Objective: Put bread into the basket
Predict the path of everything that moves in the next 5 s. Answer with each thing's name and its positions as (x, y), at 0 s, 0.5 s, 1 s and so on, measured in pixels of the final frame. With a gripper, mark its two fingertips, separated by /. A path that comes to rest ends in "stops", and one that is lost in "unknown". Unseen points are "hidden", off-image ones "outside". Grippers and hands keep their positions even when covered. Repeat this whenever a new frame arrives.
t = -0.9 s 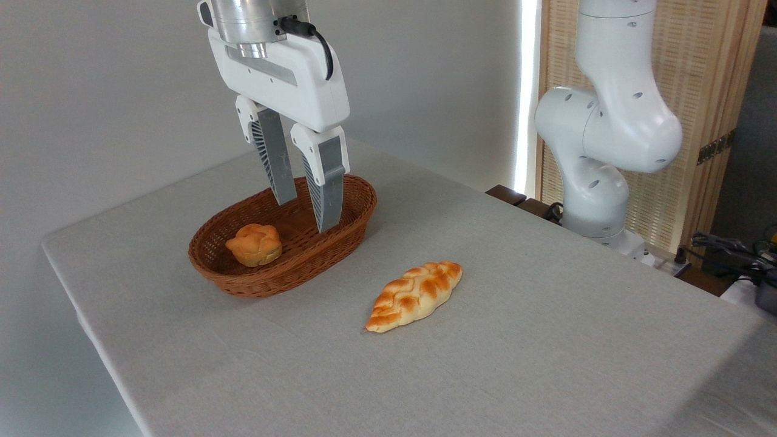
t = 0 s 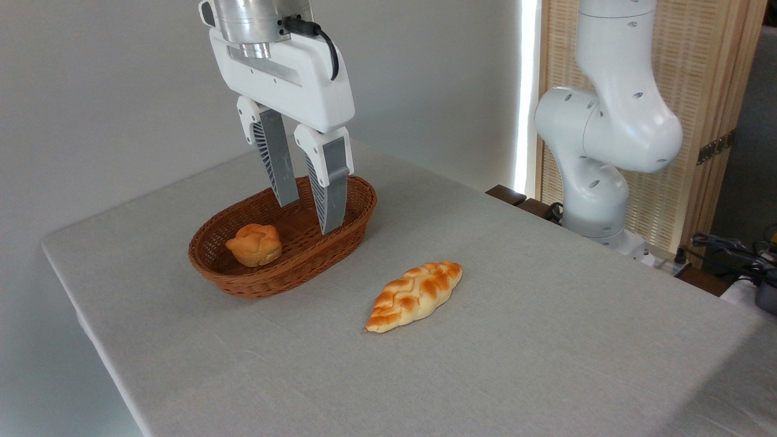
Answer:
long braided bread: (414, 295) (414, 295) (414, 295) (414, 295) (414, 295) (414, 295) (414, 295) (414, 295) (413, 294) (386, 257) (329, 218)
robot gripper: (289, 203)/(333, 231) (305, 204)/(347, 230) (353, 215)/(393, 239) (381, 242)/(419, 267) (388, 262)/(424, 289) (395, 269)/(427, 296) (399, 276)/(431, 303) (404, 283)/(435, 311) (407, 286)/(430, 306) (382, 251)/(402, 268) (325, 212)/(344, 227)

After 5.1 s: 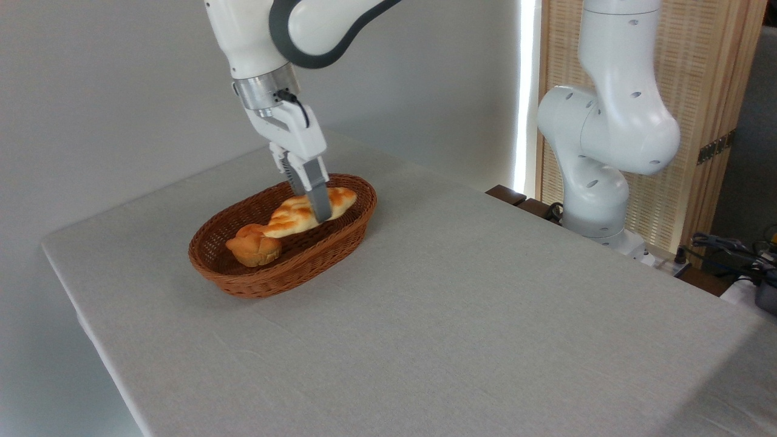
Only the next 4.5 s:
robot gripper: (306, 205)/(324, 220) (298, 194)/(316, 209) (290, 189)/(312, 205) (241, 167)/(272, 186) (259, 185)/(298, 210) (285, 186)/(331, 212) (281, 191)/(326, 217) (282, 194)/(325, 220) stops

